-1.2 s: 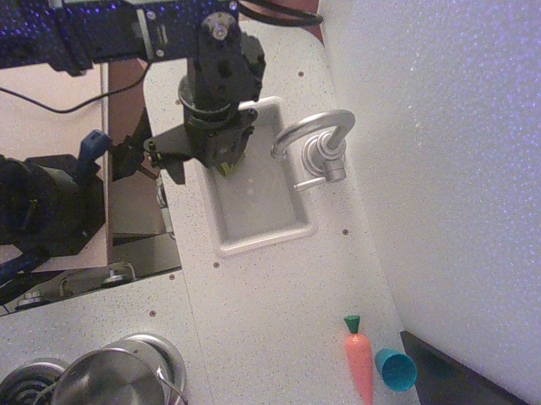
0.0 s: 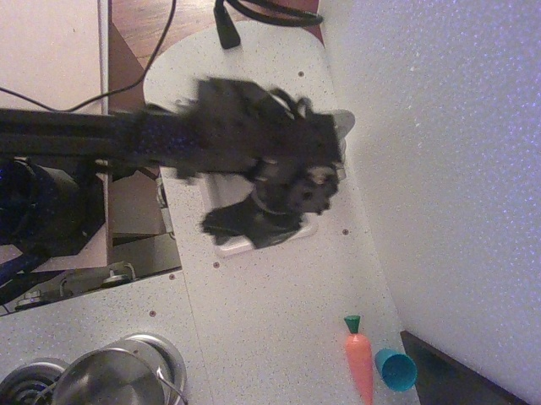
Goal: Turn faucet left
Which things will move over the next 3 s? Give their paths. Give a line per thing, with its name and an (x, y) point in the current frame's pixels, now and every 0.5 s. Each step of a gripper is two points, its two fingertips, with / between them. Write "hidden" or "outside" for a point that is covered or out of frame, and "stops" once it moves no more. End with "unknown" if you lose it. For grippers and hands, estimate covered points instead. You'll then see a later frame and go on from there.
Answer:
silver faucet: (320, 144) (321, 143) (324, 139) (334, 128) (336, 123) stops
black robot gripper: (220, 244)/(258, 247) (243, 196)/(278, 188) (250, 171)/(292, 163) (242, 128)/(287, 126) (254, 90)/(297, 90) (216, 142)/(254, 149) (185, 231)/(226, 251)

